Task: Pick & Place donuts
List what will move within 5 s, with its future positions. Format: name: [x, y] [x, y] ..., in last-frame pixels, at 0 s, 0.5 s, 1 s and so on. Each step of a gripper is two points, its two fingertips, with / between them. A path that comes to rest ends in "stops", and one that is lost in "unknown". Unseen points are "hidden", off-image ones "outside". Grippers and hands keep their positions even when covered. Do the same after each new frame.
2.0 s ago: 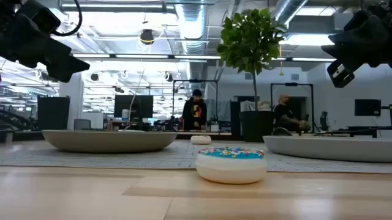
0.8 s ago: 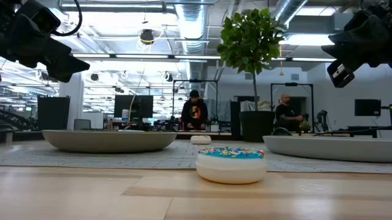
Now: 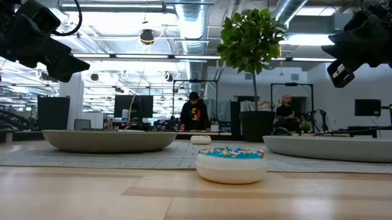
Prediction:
robot's left gripper: [87, 68]/[70, 55] [88, 66]/[71, 53] [88, 66]/[70, 53] [88, 67]/[70, 53] [88, 67]/[71, 53] [88, 67]/[70, 53] [88, 64]/[71, 51] [88, 65]/[72, 48] [88, 65]/[72, 48] [88, 65]/[73, 47] [86, 68]/[74, 44]
robot's right gripper: [326, 45]/[321, 51] [325, 45]/[321, 51] [317, 45]/[314, 51] [338, 29]/[334, 35] [373, 51]/[369, 56] [368, 91]/[366, 92] [359, 106]/[361, 107] [343, 123]/[357, 123] [335, 142]/[352, 138] [336, 153]/[353, 148] [334, 147]/[352, 144]

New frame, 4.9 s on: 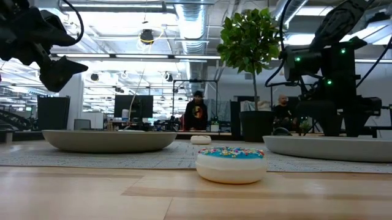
green frosted donut: hidden hidden hidden hidden [328, 129] [300, 111] [249, 61] [220, 25] [193, 31] [165, 47] [163, 47]
robot's left gripper: [86, 67]/[74, 44] [86, 68]/[75, 44] [86, 68]/[75, 44] [89, 69]/[79, 46] [89, 69]/[81, 47] [92, 72]/[88, 50] [92, 72]/[89, 49] [91, 73]/[90, 48] [106, 54]/[104, 25] [137, 40]/[139, 9] [152, 53]/[161, 22]
robot's right gripper: [333, 148]/[351, 144] [335, 147]/[353, 144] [339, 152]/[358, 148] [338, 151]/[352, 149] [326, 142]/[337, 141] [291, 116]/[301, 118] [229, 53]/[232, 65] [213, 10]/[214, 27] [174, 17]/[178, 33] [154, 44]/[158, 53] [154, 43]/[159, 52]

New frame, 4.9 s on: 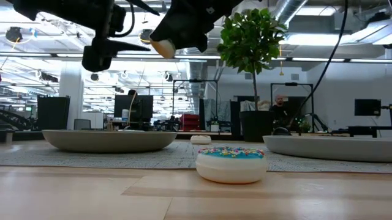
green frosted donut: [163, 47] [163, 45] [160, 41] [158, 40] [152, 48] [129, 85] [112, 111] [107, 120] [109, 125] [111, 130] hidden
robot's left gripper: [151, 49]/[159, 18] [151, 58]/[161, 29] [151, 59]/[162, 29] [154, 52]/[160, 36] [156, 48]/[158, 41] [140, 77]/[140, 76] [115, 106]/[115, 106] [110, 114]/[111, 113] [115, 116]/[116, 115] [113, 127]/[114, 127] [108, 130]/[114, 127]
robot's right gripper: [153, 41]/[157, 51] [153, 39]/[157, 49] [148, 32]/[153, 42] [148, 32]/[153, 43] [150, 36]/[155, 46] [168, 53]/[172, 65] [170, 55]/[174, 67] [171, 55]/[175, 67] [171, 55]/[175, 67] [175, 59]/[178, 70] [175, 59]/[178, 70]

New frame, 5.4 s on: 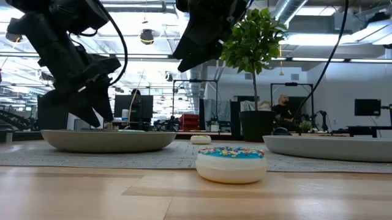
white frosted donut: [201, 140] [201, 140] [201, 140] [201, 140] [201, 140] [200, 140] [199, 139] [197, 140] [197, 140] [197, 140] [191, 133]
robot's left gripper: [100, 126]/[110, 121] [108, 101]/[117, 97] [109, 99]/[118, 95] [108, 102]/[117, 96] [109, 102]/[118, 95] [111, 101]/[120, 93] stops
robot's right gripper: [176, 60]/[180, 71] [180, 63]/[182, 73] [189, 76]/[194, 84] [189, 87]/[199, 93] [191, 111]/[202, 115] [194, 124]/[207, 125] [197, 141]/[210, 141] [197, 143]/[209, 143] [198, 143]/[208, 143] [199, 143]/[206, 142] [197, 143]/[204, 143]

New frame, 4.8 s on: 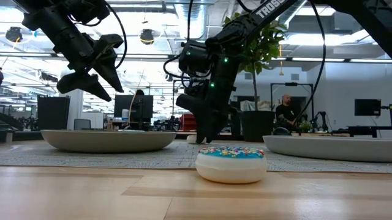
white frosted donut: [197, 140] [183, 122] [165, 100] [150, 75] [147, 72] [146, 73] [146, 74] [146, 72] [146, 70] [144, 75] [144, 75]
robot's left gripper: [112, 100]/[121, 93] [112, 100]/[121, 93] [122, 91]/[127, 81] [128, 73]/[128, 60] [136, 66]/[134, 57] [134, 74]/[132, 67] [135, 73]/[133, 67] [140, 81]/[139, 76] [145, 73]/[143, 67] [137, 81]/[135, 77] [138, 81]/[136, 76]
robot's right gripper: [199, 143]/[206, 143] [189, 132]/[195, 133] [169, 102]/[175, 104] [154, 76]/[160, 80] [152, 74]/[158, 78] stops

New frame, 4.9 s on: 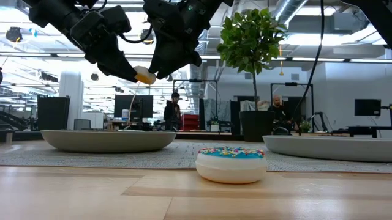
white frosted donut: [144, 75] hidden hidden hidden hidden hidden hidden [128, 124] [126, 60] [105, 28] [114, 11]
robot's left gripper: [138, 81]/[136, 76] [135, 83]/[133, 78] [130, 112]/[128, 110] [138, 118]/[136, 116] [143, 128]/[141, 129] [141, 128]/[138, 129] [145, 140]/[144, 143] [144, 129]/[144, 129] [131, 49]/[131, 49] [106, 23]/[106, 22] outside
robot's right gripper: [151, 73]/[157, 78] [151, 73]/[157, 78] [154, 75]/[159, 79] [177, 88]/[181, 90] [186, 91]/[190, 91] [184, 91]/[189, 91] [181, 90]/[186, 90] [183, 91]/[187, 91] [188, 92]/[191, 92] [141, 41]/[143, 46] [130, 0]/[132, 14]

